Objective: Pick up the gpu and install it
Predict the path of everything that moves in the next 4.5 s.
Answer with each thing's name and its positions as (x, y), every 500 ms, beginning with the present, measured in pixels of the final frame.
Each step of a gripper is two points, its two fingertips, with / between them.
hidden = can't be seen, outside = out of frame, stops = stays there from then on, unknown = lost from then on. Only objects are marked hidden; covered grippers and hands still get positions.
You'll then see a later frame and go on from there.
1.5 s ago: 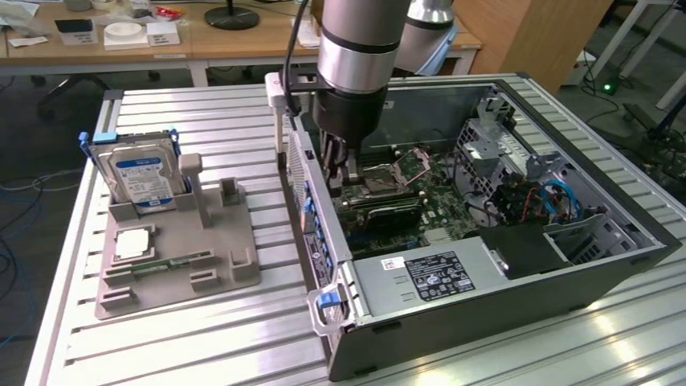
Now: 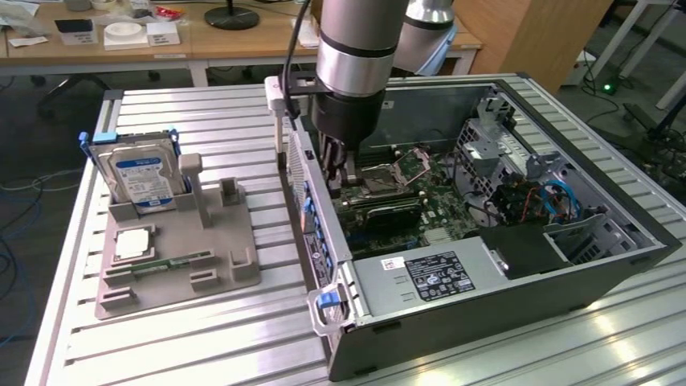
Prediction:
gripper: (330, 197)/(330, 197) (334, 196)/(334, 197) (340, 196)/(340, 196) (348, 197)/(348, 197) (353, 197)/(353, 197) (355, 198)/(355, 198) (357, 200)/(357, 200) (358, 202)/(358, 202) stops

